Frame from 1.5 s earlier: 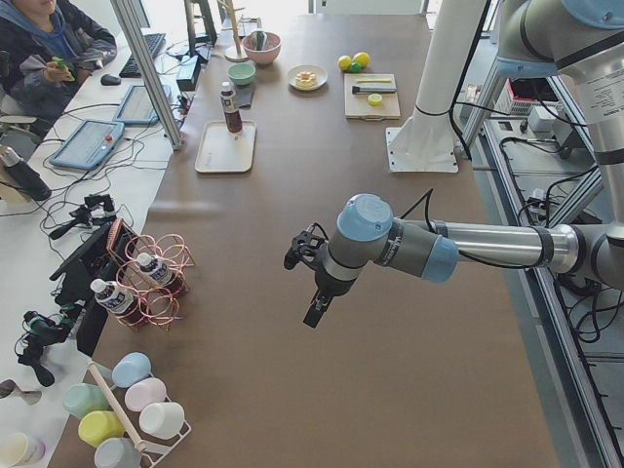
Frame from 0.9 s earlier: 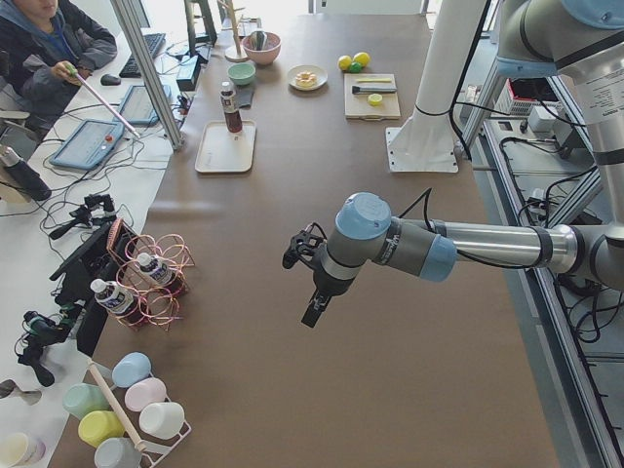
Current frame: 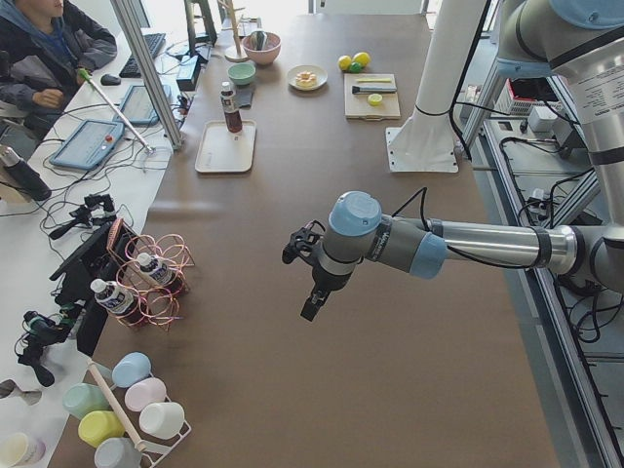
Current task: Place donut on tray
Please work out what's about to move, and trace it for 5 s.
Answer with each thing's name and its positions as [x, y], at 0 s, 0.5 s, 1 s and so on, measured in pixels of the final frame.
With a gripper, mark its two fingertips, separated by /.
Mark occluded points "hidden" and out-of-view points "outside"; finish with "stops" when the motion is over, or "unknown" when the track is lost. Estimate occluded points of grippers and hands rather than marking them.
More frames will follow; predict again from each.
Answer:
robot's left gripper: [309, 317]/[327, 290] [311, 320]/[328, 292] [319, 319]/[330, 288] [320, 327]/[330, 294] [320, 328]/[330, 295] [320, 328]/[330, 295] [319, 327]/[329, 294] [319, 327]/[329, 294] [315, 322]/[324, 289] [293, 264]/[299, 233] [290, 183]/[293, 158]
robot's right gripper: [322, 7]/outside [323, 8]/outside [323, 10]/[320, 2] [316, 23]/[315, 15] [309, 44]/[309, 38] [303, 65]/[305, 59] [304, 70]/[305, 65] [305, 68]/[305, 68] [304, 67]/[304, 67] [304, 65]/[304, 64] [308, 72]/[308, 72]

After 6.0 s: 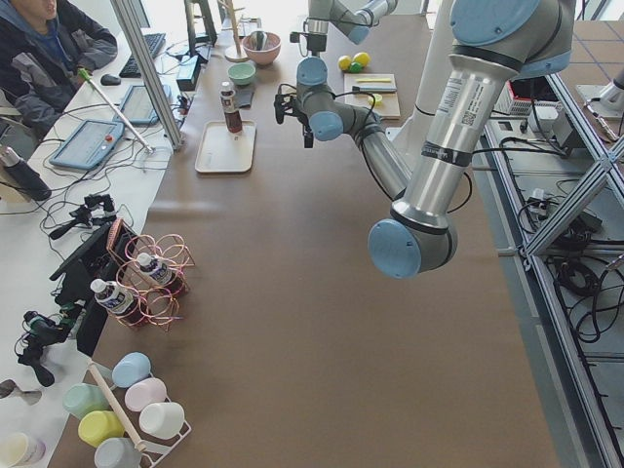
round cream plate: hidden hidden [321, 113] [318, 115] [316, 116] [296, 122] [275, 129] [249, 138] [223, 148] [217, 150] [217, 150]
glazed yellow donut: hidden hidden [320, 114] [319, 115] [318, 116] [298, 122] [277, 128] [251, 138] [224, 148] [218, 150] [219, 149]
robot's left gripper: [315, 141]/[314, 121] [321, 138]/[319, 119] [324, 135]/[322, 120] [324, 131]/[323, 125] [323, 129]/[323, 127] [313, 132]/[312, 131] [267, 150]/[266, 149] [238, 165]/[237, 164] [229, 167]/[228, 166] [232, 164]/[228, 156] [242, 166]/[234, 146]
robot's right gripper: [316, 92]/[317, 92] [325, 95]/[325, 95] [326, 95]/[326, 95] [325, 95]/[326, 95] [325, 95]/[325, 94] [321, 88]/[323, 85] [322, 79]/[324, 74] [324, 71]/[326, 65] [327, 68]/[328, 61] [326, 66]/[327, 59] [323, 61]/[323, 54]

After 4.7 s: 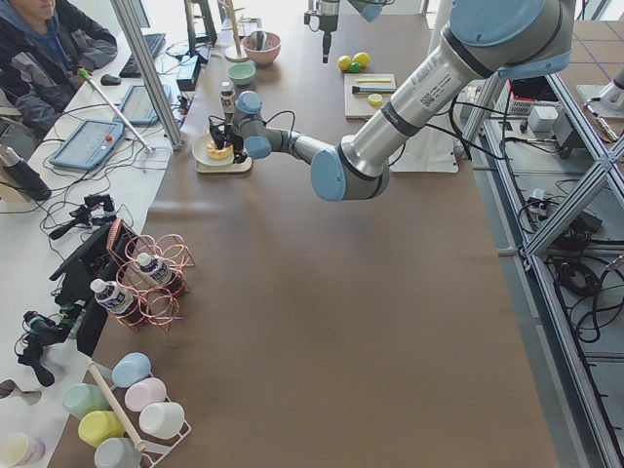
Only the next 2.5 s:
robot's left gripper: [234, 163]/[228, 150] [245, 172]/[239, 151] [258, 229]/[264, 204] [268, 294]/[284, 267] [277, 332]/[299, 303] [280, 336]/[299, 305]
robot's right gripper: [325, 64]/[326, 57] [320, 57]/[320, 50] [312, 38]/[310, 31] [314, 20]/[310, 12] [322, 9]/[317, 0] [326, 10]/[322, 1]

